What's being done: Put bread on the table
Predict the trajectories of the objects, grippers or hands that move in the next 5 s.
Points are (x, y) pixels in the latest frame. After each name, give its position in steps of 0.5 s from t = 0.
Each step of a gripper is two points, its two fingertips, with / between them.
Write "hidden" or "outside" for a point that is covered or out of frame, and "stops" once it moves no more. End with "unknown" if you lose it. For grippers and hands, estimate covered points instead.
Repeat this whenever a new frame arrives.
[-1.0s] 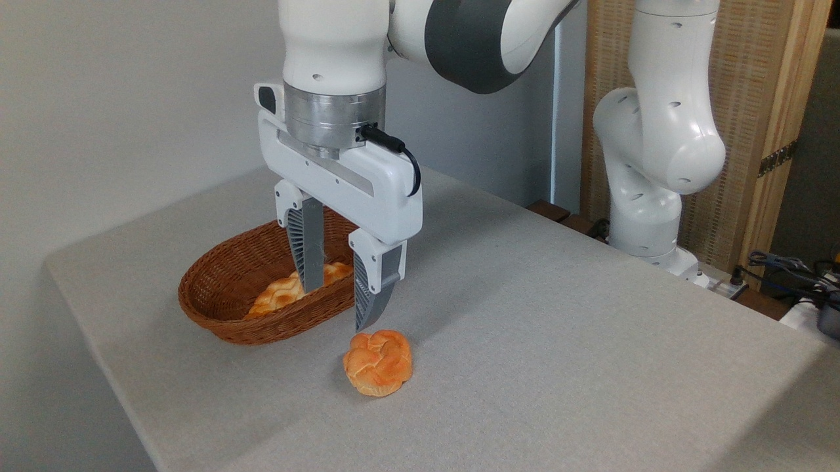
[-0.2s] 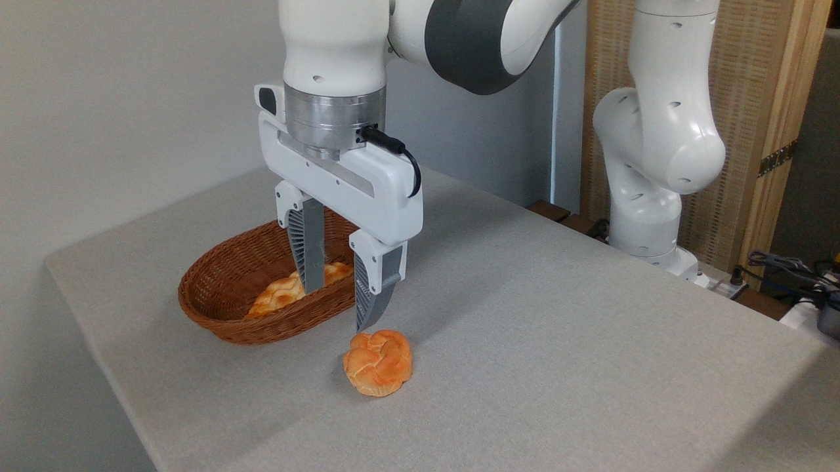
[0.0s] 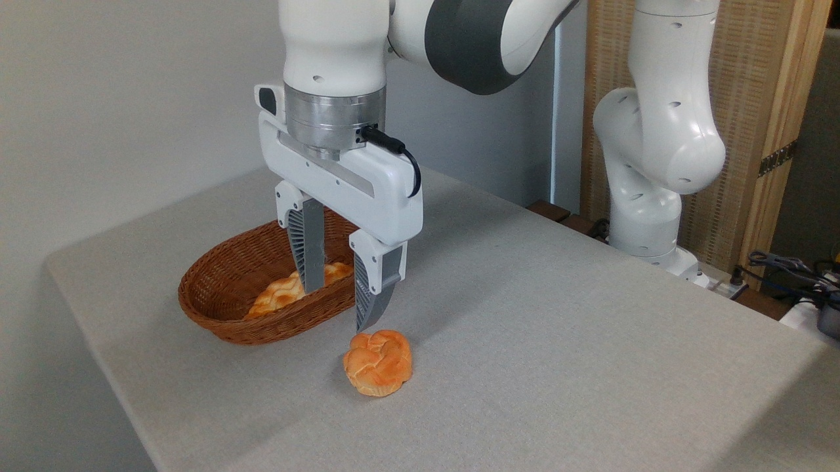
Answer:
long braided bread: (298, 294) (298, 294) (298, 294) (298, 294) (298, 294) (298, 294) (299, 295) (299, 295) (297, 291) (279, 278) (290, 272)
robot gripper: (310, 292)/(360, 330) (305, 289)/(355, 326) (294, 283)/(343, 317) (287, 280)/(332, 311) (280, 276)/(320, 306) (278, 276)/(315, 304) (285, 281)/(317, 306) (287, 282)/(318, 305) (293, 284)/(311, 298) (277, 269)/(294, 283) (288, 259)/(306, 275)

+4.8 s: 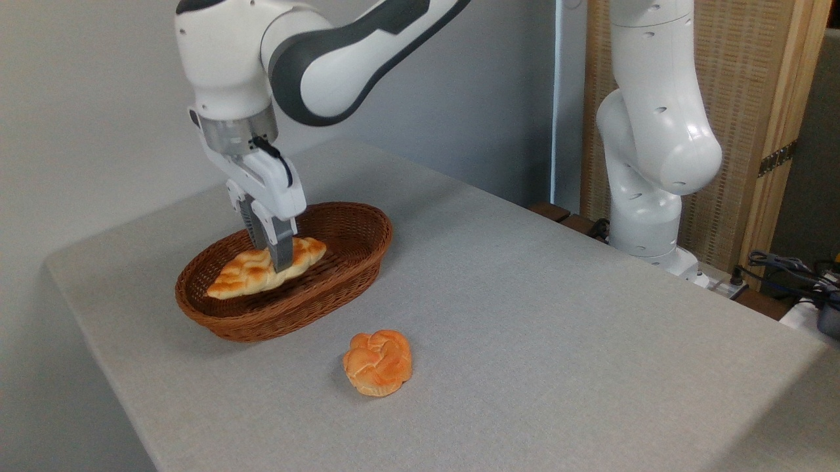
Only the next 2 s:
long braided bread: (266, 269) (326, 277) (382, 295) (416, 319) (417, 325)
robot gripper: (265, 257)/(282, 273) (322, 263)/(342, 279) (376, 280)/(400, 297) (402, 298)/(437, 321) (398, 295)/(442, 325)

